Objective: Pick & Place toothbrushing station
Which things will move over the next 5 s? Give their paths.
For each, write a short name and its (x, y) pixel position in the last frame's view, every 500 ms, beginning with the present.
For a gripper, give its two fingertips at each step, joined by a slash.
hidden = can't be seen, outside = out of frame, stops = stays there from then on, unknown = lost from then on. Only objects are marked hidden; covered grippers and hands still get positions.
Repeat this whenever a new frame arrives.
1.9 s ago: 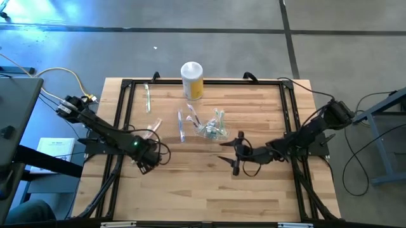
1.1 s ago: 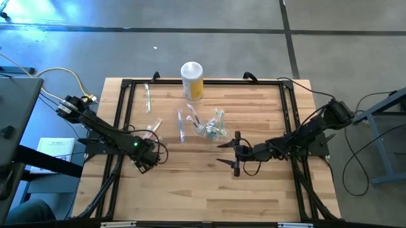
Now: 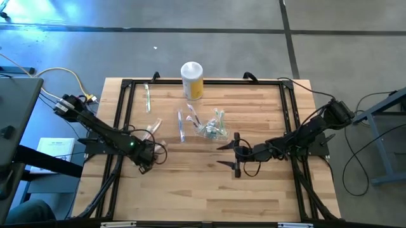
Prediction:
green wrapped toothbrush: (150, 154) (168, 163) (190, 168) (204, 163) (211, 164) (215, 166) (217, 165) (216, 161) (215, 160) (219, 149) (223, 134)
robot's left gripper: (141, 159)/(141, 159) (162, 164)/(162, 164) (187, 156)/(187, 156) (203, 156)/(203, 156) (209, 154)/(209, 154) (214, 155)/(213, 155) (214, 155)/(214, 155) (215, 157)/(215, 157) (216, 162)/(213, 161) (191, 146)/(189, 152) (185, 132)/(184, 139)
robot's right gripper: (217, 161)/(217, 150) (218, 167)/(216, 156) (216, 162)/(215, 154) (214, 160)/(214, 152) (212, 160)/(212, 152) (213, 163)/(213, 154) (213, 160)/(213, 158) (213, 158)/(213, 158) (213, 158)/(213, 157) (223, 149)/(223, 148) (227, 131)/(227, 130)

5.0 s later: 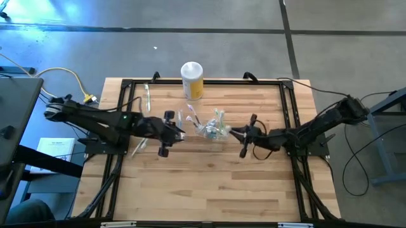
green wrapped toothbrush: (223, 134) (226, 125) (223, 124) stops
pink wrapped toothbrush: (151, 133) (151, 133) (151, 133) (151, 133) (151, 133) (151, 133) (151, 133) (151, 133) (151, 133) (150, 134) (161, 138)
robot's left gripper: (185, 132)/(184, 139) (185, 130)/(185, 136) (186, 131)/(185, 138) (184, 133)/(183, 139) (182, 134)/(182, 141) (164, 131)/(166, 136) (152, 120)/(156, 123) (154, 122)/(158, 125) (153, 123)/(156, 127) (151, 130)/(154, 133) (156, 134)/(156, 134)
robot's right gripper: (227, 131)/(227, 130) (229, 120)/(229, 119) (226, 121)/(226, 121) (224, 124)/(226, 120) (224, 128)/(230, 118) (229, 130)/(235, 120) (228, 132)/(234, 121) (228, 132)/(234, 121) (228, 133)/(234, 123) stops

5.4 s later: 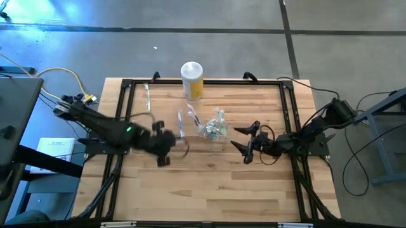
pink wrapped toothbrush: (171, 142) (187, 173) (207, 177) (208, 178) (208, 177) (210, 173) (215, 158) (224, 140) (228, 128) (223, 126) (221, 125)
robot's left gripper: (174, 143)/(174, 143) (186, 188)/(186, 188) (207, 189)/(207, 188) (209, 188)/(209, 188) (209, 188)/(209, 188) (210, 185)/(206, 184) (193, 162)/(190, 167) (173, 130)/(173, 139) (168, 130)/(167, 139) (166, 134)/(165, 143) (159, 136)/(160, 145)
robot's right gripper: (231, 141)/(234, 129) (232, 155)/(228, 145) (221, 165)/(217, 156) (212, 174)/(207, 164) (208, 170)/(207, 168) (208, 170)/(208, 169) (211, 161)/(211, 161) (223, 139)/(224, 138) (232, 121)/(232, 121) (225, 124)/(225, 123) (224, 126)/(227, 120)

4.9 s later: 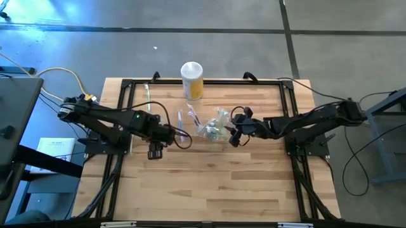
pale wrapped toothbrush: (132, 137) (132, 137) (132, 137) (132, 137) (132, 137) (132, 137) (132, 137) (132, 137) (132, 136) (135, 135) (143, 132)
robot's left gripper: (161, 136)/(161, 144) (152, 141)/(156, 148) (135, 144)/(142, 148) (133, 145)/(141, 148) (131, 143)/(138, 146) (134, 136)/(141, 139) (132, 124)/(139, 127) (128, 126)/(135, 129) (131, 130)/(136, 132) (134, 129)/(134, 129) (144, 123)/(144, 123)
robot's right gripper: (224, 126)/(227, 121) (225, 128)/(228, 121) (225, 132)/(227, 125) (224, 132)/(227, 125) (224, 134)/(226, 126) (224, 134)/(226, 127) (224, 137)/(225, 130) (223, 139)/(225, 132) (223, 141)/(225, 134) (223, 144)/(224, 136) (223, 148)/(224, 140)

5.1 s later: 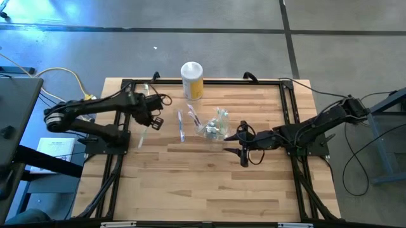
pale wrapped toothbrush: (145, 132) (168, 134) (187, 128) (194, 119) (199, 122) (200, 123) stops
robot's left gripper: (148, 123)/(148, 123) (179, 130)/(179, 130) (190, 120)/(190, 120) (195, 112)/(195, 112) (199, 119)/(199, 119) (201, 121)/(201, 121) (200, 122)/(200, 122) (199, 119)/(200, 122) (199, 120)/(202, 126) (189, 112)/(193, 119) (165, 111)/(168, 117)
robot's right gripper: (223, 149)/(224, 141) (223, 151)/(223, 143) (225, 161)/(224, 152) (226, 168)/(224, 159) stops

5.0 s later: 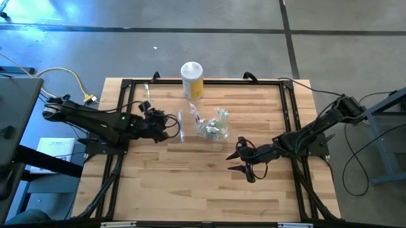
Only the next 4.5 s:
mint wrapped toothbrush: (148, 98) (148, 98) (148, 98) (148, 98) (148, 98) (150, 98) (152, 103) (159, 107) (171, 130) (184, 152)
robot's left gripper: (165, 110)/(169, 117) (156, 100)/(161, 104) (140, 90)/(147, 90) (146, 98)/(152, 97) (143, 98)/(149, 97) (147, 99)/(150, 99) (151, 104)/(151, 104) (153, 102)/(153, 102) (173, 140)/(173, 141) (186, 156)/(186, 157)
robot's right gripper: (227, 168)/(226, 160) (225, 167)/(224, 159) (225, 167)/(224, 159) (225, 167)/(224, 159) (226, 168)/(225, 160) (223, 166)/(222, 158) (223, 168)/(223, 160) (223, 168)/(223, 160) (221, 169)/(219, 161) (208, 157)/(208, 148)

